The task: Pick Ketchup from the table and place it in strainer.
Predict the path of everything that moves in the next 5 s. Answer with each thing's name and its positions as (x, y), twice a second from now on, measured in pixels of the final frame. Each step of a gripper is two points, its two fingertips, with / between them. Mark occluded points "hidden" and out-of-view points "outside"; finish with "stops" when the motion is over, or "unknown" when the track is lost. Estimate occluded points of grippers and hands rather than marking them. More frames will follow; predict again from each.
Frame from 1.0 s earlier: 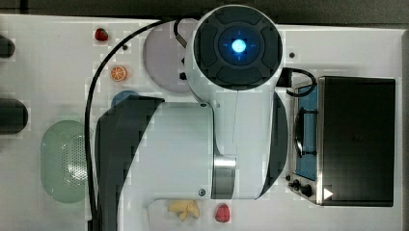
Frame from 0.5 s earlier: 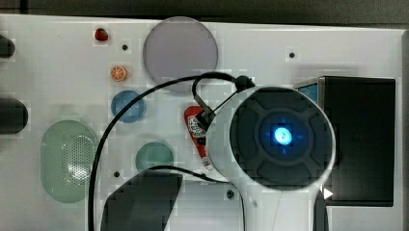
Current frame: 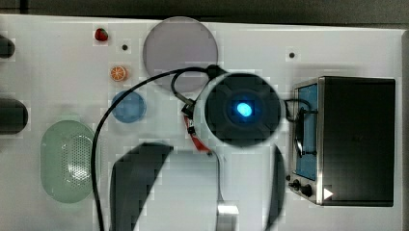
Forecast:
red ketchup bottle: (197, 133) hidden hidden hidden (199, 133) (201, 132) (193, 130) (173, 126) (114, 147) (77, 154) (77, 155)
gripper: (234, 138)/(198, 117) (217, 137)/(184, 135) (215, 126)/(185, 131) (213, 125)/(186, 131) (212, 138)/(189, 142) (213, 131)/(196, 134) (216, 133)/(195, 137) (184, 129)/(159, 134) (120, 154)/(97, 157) (82, 161)/(59, 161) (77, 166)/(54, 164)

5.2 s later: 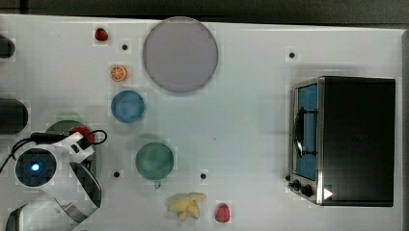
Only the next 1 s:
gripper: (81, 164)/(55, 162) (91, 161)/(60, 157) (101, 145)/(66, 134)

